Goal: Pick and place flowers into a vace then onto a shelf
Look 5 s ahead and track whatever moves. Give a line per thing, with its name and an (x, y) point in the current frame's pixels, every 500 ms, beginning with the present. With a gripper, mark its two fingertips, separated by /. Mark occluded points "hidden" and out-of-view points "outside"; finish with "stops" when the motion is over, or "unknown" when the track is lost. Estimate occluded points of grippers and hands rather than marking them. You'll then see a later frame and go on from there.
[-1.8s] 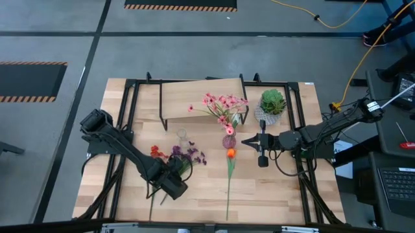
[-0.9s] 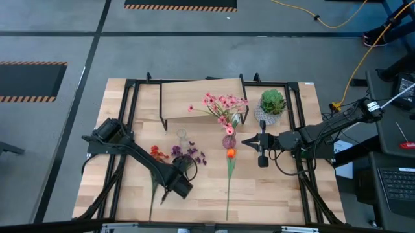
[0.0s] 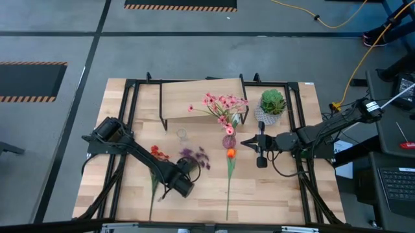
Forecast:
purple flower sprig: (188, 168) (192, 169) (197, 170) (201, 173) (198, 166) (195, 158) (195, 152) (192, 141) (185, 123) (182, 120) (180, 117)
robot's left gripper: (177, 177)/(179, 179) (174, 177)/(174, 178) (182, 175)/(182, 176) (187, 173)/(187, 174) (190, 170)/(190, 171) (189, 165)/(188, 166) (192, 158)/(192, 159) (193, 146)/(193, 147) (183, 126)/(184, 127) (184, 125)/(185, 125) (181, 122)/(181, 122)

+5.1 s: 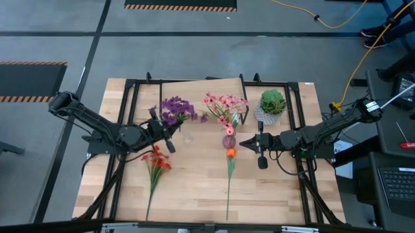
purple flower sprig: (180, 116) (180, 116) (182, 118) (186, 121) (188, 122) stops
robot's left gripper: (182, 120)/(183, 121) (186, 120)/(186, 121) (186, 122)/(186, 123) (190, 126)/(191, 126) (191, 127)/(192, 128) (189, 126)/(191, 129) (187, 124)/(191, 130) (186, 124)/(190, 131) (180, 126)/(183, 133) (176, 137)/(177, 144) (170, 156)/(170, 156)

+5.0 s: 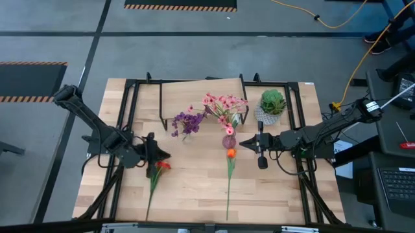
red flower sprig: (156, 175) (156, 175) (156, 175) (156, 175) (156, 175) (156, 175) (156, 175) (156, 175) (156, 176) (160, 176) (164, 173)
robot's left gripper: (171, 156)/(171, 156) (159, 167)/(159, 167) (152, 184)/(152, 184) (148, 189)/(148, 189) (148, 186)/(153, 189) (147, 182)/(154, 186) (150, 183)/(157, 187) (149, 183)/(156, 187) (152, 185)/(155, 187) (152, 186)/(153, 187) (157, 184)/(158, 185)

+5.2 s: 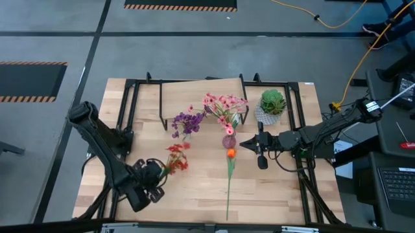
red flower sprig: (166, 171) (178, 174) (190, 180) (194, 180) (183, 163) (164, 136) (155, 119) (162, 117) (167, 118) (173, 120) (175, 120)
robot's left gripper: (160, 179)/(161, 179) (170, 182)/(170, 183) (181, 180)/(181, 181) (189, 182)/(189, 183) (180, 167)/(180, 168) (166, 136)/(166, 137) (167, 122)/(168, 123) (176, 120)/(177, 120) (183, 122)/(183, 122) (186, 124)/(186, 124) (184, 126)/(184, 127)

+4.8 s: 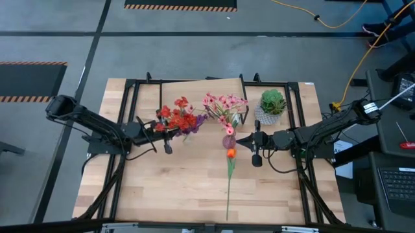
red flower sprig: (176, 120) (172, 120) (174, 122) (178, 124) (176, 125) (174, 127) (173, 129) stops
robot's left gripper: (185, 126)/(185, 126) (181, 126)/(181, 127) (182, 129)/(182, 129) (184, 130)/(184, 131) (183, 126)/(184, 131) (181, 125)/(184, 133) (179, 127)/(181, 135) (174, 129)/(176, 137) (169, 137)/(169, 143) (166, 153)/(166, 153) (167, 160)/(167, 160)
robot's right gripper: (236, 143)/(236, 142) (236, 143)/(236, 142) (236, 142)/(236, 142) (236, 142)/(236, 142) (236, 143)/(236, 142) (236, 143)/(236, 142) (236, 143)/(236, 142) (236, 143)/(236, 142) (235, 145)/(235, 144) (232, 160)/(232, 160) (231, 179)/(231, 179)

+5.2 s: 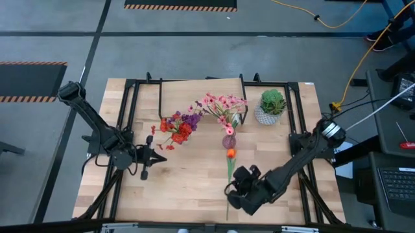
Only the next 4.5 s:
orange tulip: (230, 177) (230, 177) (230, 177) (230, 177) (230, 177) (230, 177) (231, 179) (233, 181) (231, 179) (221, 180)
robot's right gripper: (232, 183)/(232, 183) (230, 187)/(231, 186) (226, 177)/(231, 173) (230, 174)/(237, 171) (227, 175)/(234, 173) (227, 173)/(233, 171) (230, 173)/(234, 172) (231, 174)/(231, 174) (231, 173)/(231, 173) (215, 181)/(215, 181)

